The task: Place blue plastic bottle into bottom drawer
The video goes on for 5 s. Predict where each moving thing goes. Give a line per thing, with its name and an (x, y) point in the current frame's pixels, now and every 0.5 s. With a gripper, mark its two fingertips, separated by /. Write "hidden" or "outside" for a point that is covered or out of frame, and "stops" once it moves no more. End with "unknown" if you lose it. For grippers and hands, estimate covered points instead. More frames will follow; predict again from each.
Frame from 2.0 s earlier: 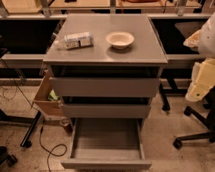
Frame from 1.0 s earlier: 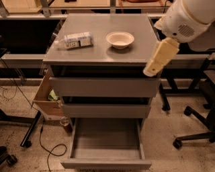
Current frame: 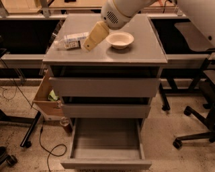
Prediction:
clear plastic bottle with blue-white label: (75, 41) (75, 41) (75, 41) (75, 41) (75, 41) (75, 41) (75, 41) (74, 41) (72, 39) (72, 36) (75, 33)
robot gripper with yellow fingers: (85, 50)/(102, 14) (82, 49)/(101, 16) (81, 46)/(100, 19) (80, 44)/(97, 22) (79, 41)/(96, 22) (76, 40)/(92, 23) (75, 42)/(89, 27) (75, 44)/(86, 31) (77, 45)/(82, 34) (78, 42)/(84, 32) (82, 40)/(88, 29)

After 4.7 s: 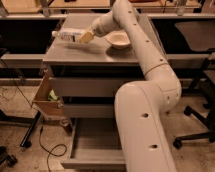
clear plastic bottle with blue-white label: (72, 35) (76, 32) (80, 28) (84, 37) (86, 72) (84, 98) (80, 117) (78, 128) (82, 131) (87, 135) (89, 137)
robot gripper with yellow fingers: (79, 41)/(84, 31) (84, 39)/(90, 28) (89, 37)/(96, 24) (93, 47)/(100, 33) (95, 80)/(100, 68) (91, 103)/(95, 92) (86, 120)/(88, 111) (82, 128)/(83, 121) (85, 131)/(86, 125) (90, 136)/(91, 130) (91, 139)/(93, 132)

